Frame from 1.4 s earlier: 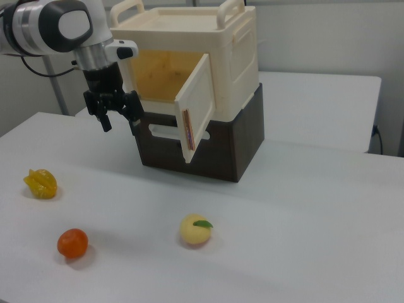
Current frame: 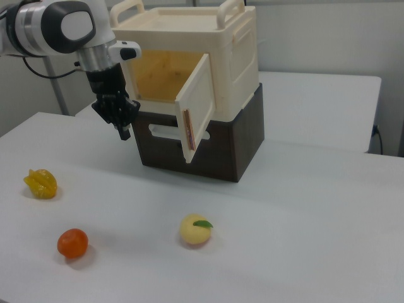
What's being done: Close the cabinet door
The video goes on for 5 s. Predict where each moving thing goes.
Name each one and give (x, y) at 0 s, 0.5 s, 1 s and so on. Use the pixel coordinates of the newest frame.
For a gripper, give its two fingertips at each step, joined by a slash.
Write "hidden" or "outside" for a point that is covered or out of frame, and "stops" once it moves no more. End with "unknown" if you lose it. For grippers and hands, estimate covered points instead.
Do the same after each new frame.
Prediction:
cream cabinet door with orange handle: (195, 106) (195, 106) (195, 106) (195, 106) (183, 102) (172, 99) (164, 94) (168, 86) (172, 79) stops
black robot gripper: (123, 139)/(128, 138) (147, 113)/(151, 112) (170, 88)/(174, 87) (192, 64)/(196, 62) (179, 72)/(183, 69) (166, 80)/(170, 77) (158, 83)/(163, 79) (165, 74)/(169, 68) (171, 64)/(176, 58) (168, 79)/(174, 70) (141, 107)/(146, 102)

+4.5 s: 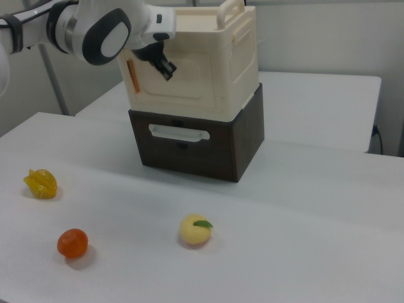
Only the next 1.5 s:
black robot gripper: (168, 80)/(174, 71) (140, 108)/(145, 104) (118, 130)/(126, 130) (111, 133)/(133, 136)

